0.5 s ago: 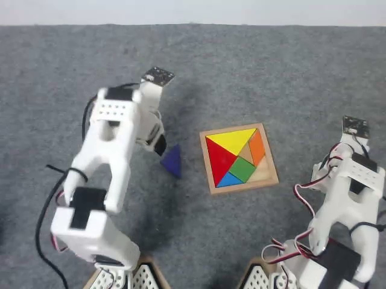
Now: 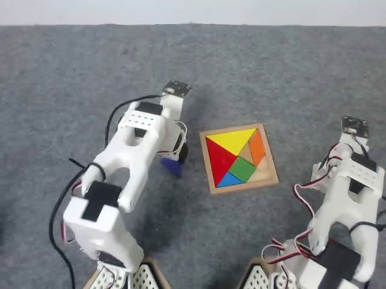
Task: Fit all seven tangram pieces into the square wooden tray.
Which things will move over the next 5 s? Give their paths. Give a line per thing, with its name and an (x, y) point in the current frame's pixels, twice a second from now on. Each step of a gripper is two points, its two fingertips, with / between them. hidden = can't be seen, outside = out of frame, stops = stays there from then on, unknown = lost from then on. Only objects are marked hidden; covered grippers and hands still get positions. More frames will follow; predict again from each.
purple triangle tangram piece: (173, 161) (173, 163) (173, 164) (173, 165) (181, 163) (189, 162) (226, 164) (238, 159) (242, 156) (247, 160) (252, 168)
left gripper: (162, 157)/(182, 164) (161, 160)/(182, 168) (161, 164)/(182, 173) (160, 167)/(183, 177) (171, 164)/(192, 173) (182, 160)/(201, 169) (218, 154)/(231, 172) (233, 149)/(231, 171) (238, 146)/(233, 167) (242, 149)/(237, 170) (245, 154)/(240, 176)
right gripper: (334, 170)/(341, 172) (334, 170)/(341, 172) (334, 170)/(341, 172) (334, 170)/(341, 172) (333, 171)/(340, 173) (333, 172)/(340, 173) (341, 171)/(348, 173) (346, 172)/(354, 174) (355, 174)/(362, 177) outside outside

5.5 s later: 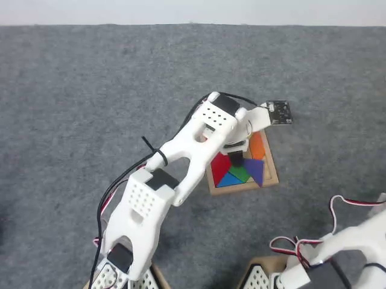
left gripper: (237, 148)/(238, 166) (239, 144)/(242, 160) (245, 143)/(249, 157) (253, 143)/(258, 156) (256, 159)/(259, 172) (246, 127)/(257, 137) (180, 104)/(195, 113) (160, 125)/(181, 134) (140, 147)/(166, 156) (136, 149)/(162, 156) (136, 148)/(162, 155)
right gripper: outside outside outside outside outside outside (320, 173)/(327, 173) (303, 175)/(310, 175) (287, 177)/(293, 176) (288, 172)/(295, 171) (289, 176)/(295, 176)

